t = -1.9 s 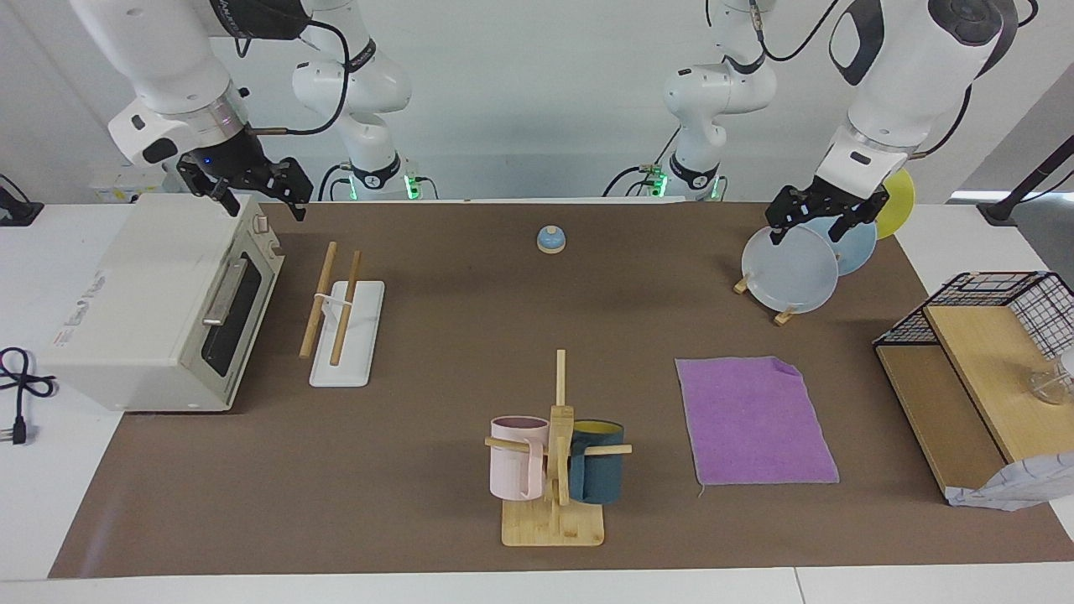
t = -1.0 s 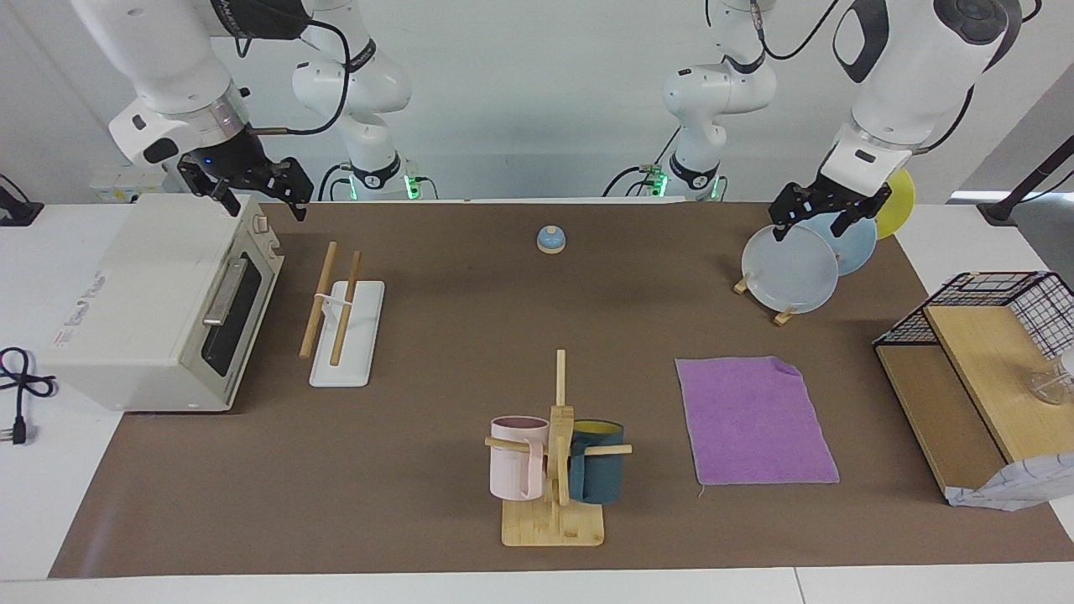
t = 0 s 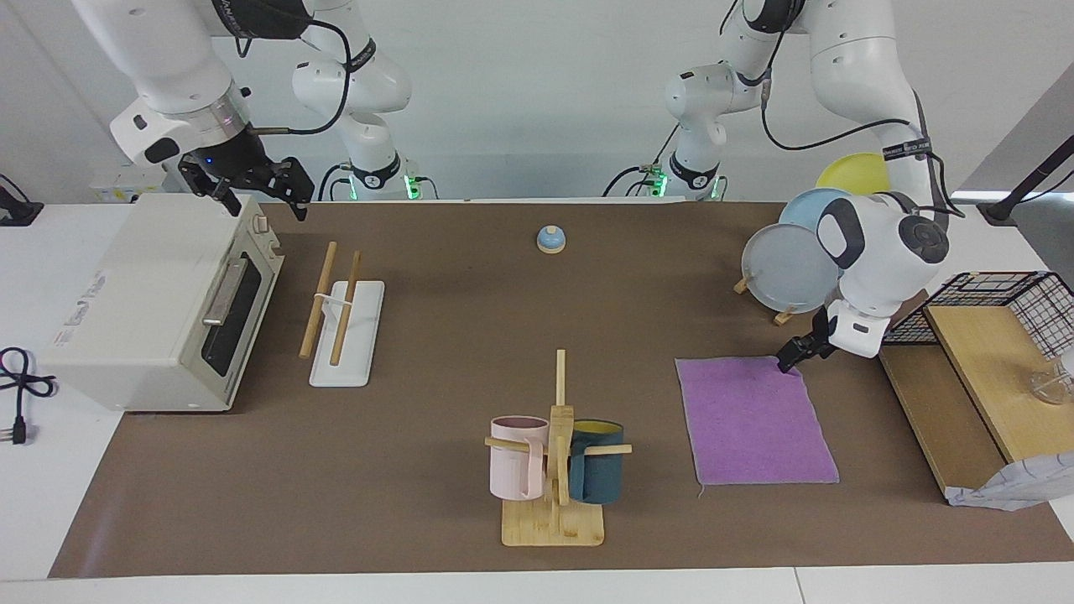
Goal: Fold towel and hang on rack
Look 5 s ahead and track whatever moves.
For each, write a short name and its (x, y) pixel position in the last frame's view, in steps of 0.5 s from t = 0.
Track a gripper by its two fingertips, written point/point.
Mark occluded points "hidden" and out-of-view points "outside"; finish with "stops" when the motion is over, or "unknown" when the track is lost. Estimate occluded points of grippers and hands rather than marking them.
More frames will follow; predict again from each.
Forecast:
purple and gray towel: (755, 419) (755, 419) (755, 419) (755, 419) (755, 419) (755, 418) (713, 411) (693, 406) stops
robot's left gripper: (787, 370)/(823, 356) (793, 382)/(819, 367) (794, 381)/(813, 368) (796, 377)/(803, 372) (800, 375)/(800, 374) (806, 373)/(806, 373) (700, 356)/(701, 356) (647, 359)/(648, 359) (633, 351)/(669, 353) (673, 366)/(713, 365) (666, 365)/(701, 360)

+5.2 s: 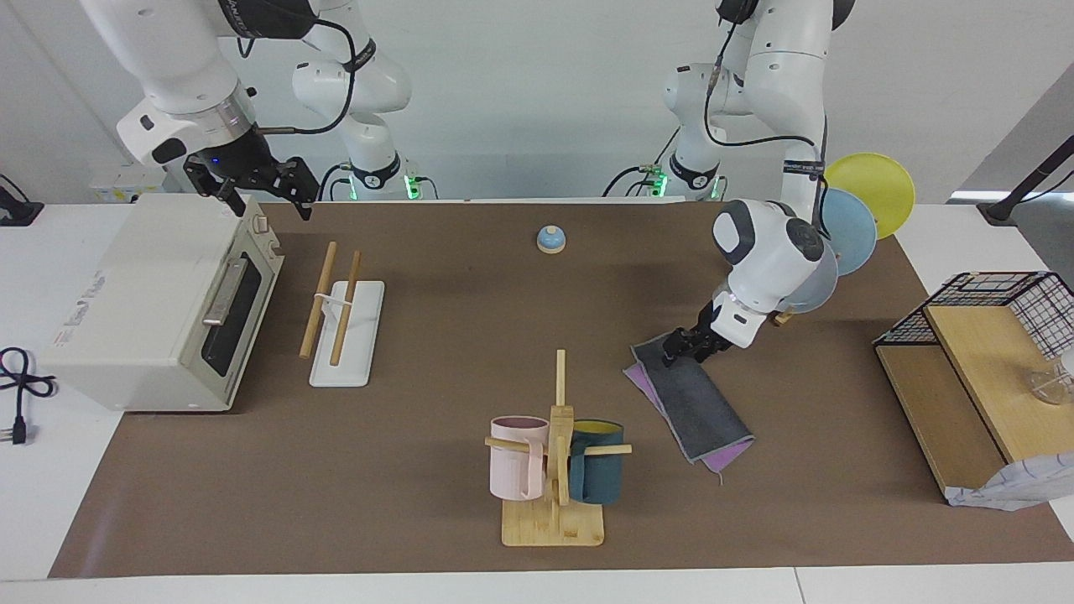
purple and gray towel: (690, 403) (686, 403) (686, 403) (684, 398) (667, 337) (629, 285) (577, 255) (551, 247) stops
robot's left gripper: (668, 365)/(699, 361) (674, 366)/(687, 364) (681, 365)/(682, 365) (678, 361)/(679, 361) (674, 318)/(675, 318) (635, 257)/(635, 256) (591, 231)/(591, 230) (561, 221)/(561, 220) stops
robot's right gripper: (244, 212)/(305, 215) (244, 212)/(305, 215) (244, 212)/(305, 215) (244, 212)/(305, 215) (244, 212)/(305, 215) (244, 212)/(305, 215) (244, 212)/(305, 215) (244, 212)/(305, 215) (260, 218)/(320, 219) (312, 233)/(358, 238) (385, 217)/(395, 242)

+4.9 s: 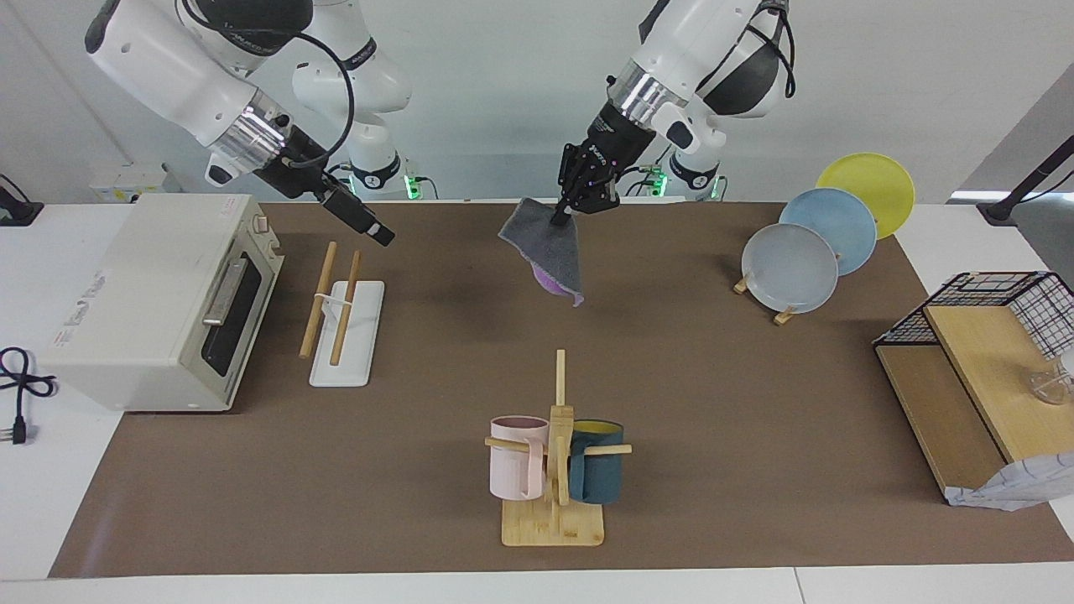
purple and gray towel: (545, 248) (546, 251) (547, 252) (549, 252) (552, 253) (555, 253) (553, 259) (529, 254) (449, 268) (380, 282) (340, 289)
robot's left gripper: (557, 223)/(557, 222) (558, 226)/(557, 225) (558, 227)/(557, 226) (558, 227)/(558, 227) (558, 228)/(558, 228) (558, 228)/(558, 227) (558, 228)/(557, 227) (572, 239)/(550, 208) (616, 262)/(593, 228) (694, 279)/(698, 252) (766, 267)/(801, 249)
robot's right gripper: (371, 222)/(390, 240) (456, 208)/(451, 245) (494, 200)/(494, 234) (533, 206)/(532, 237) (536, 222)/(534, 252) (552, 246)/(552, 259) (543, 251)/(543, 252) (531, 245)/(532, 246) (448, 250)/(449, 250) (373, 267)/(374, 268) (321, 277)/(322, 277)

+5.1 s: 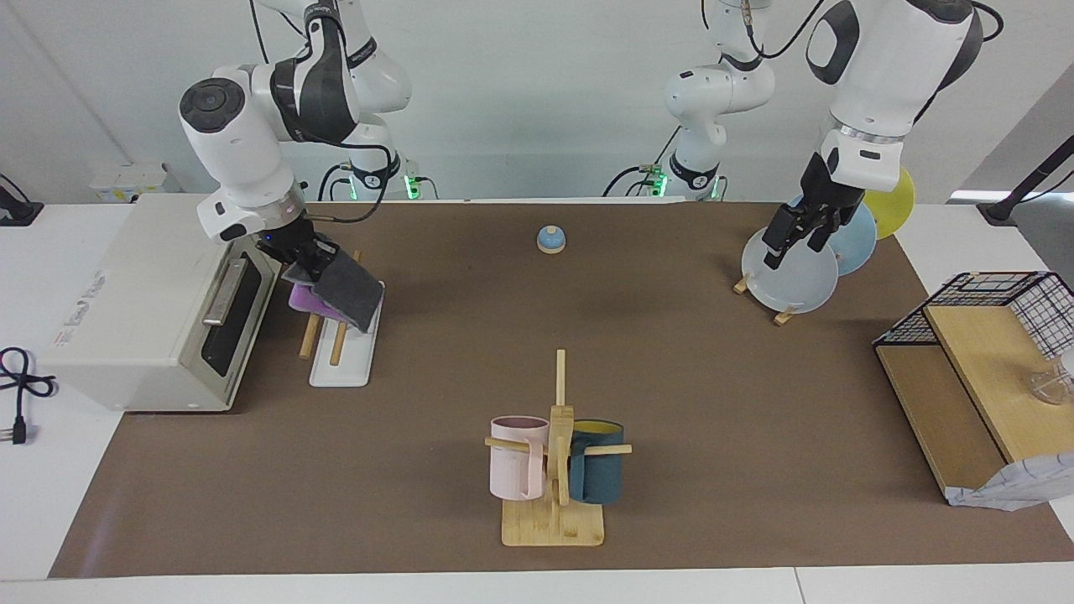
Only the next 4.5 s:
robot's left gripper: (776, 264)/(817, 248) (792, 237)/(849, 229) (771, 236)/(830, 232) (772, 233)/(829, 230) (774, 233)/(831, 230) (776, 232)/(832, 230) stops
robot's right gripper: (314, 277)/(315, 278) (291, 276)/(293, 277) (284, 274)/(299, 275) (262, 268)/(313, 272) (238, 256)/(293, 261) (223, 216)/(282, 222) (238, 229)/(298, 233) (227, 228)/(288, 232) stops

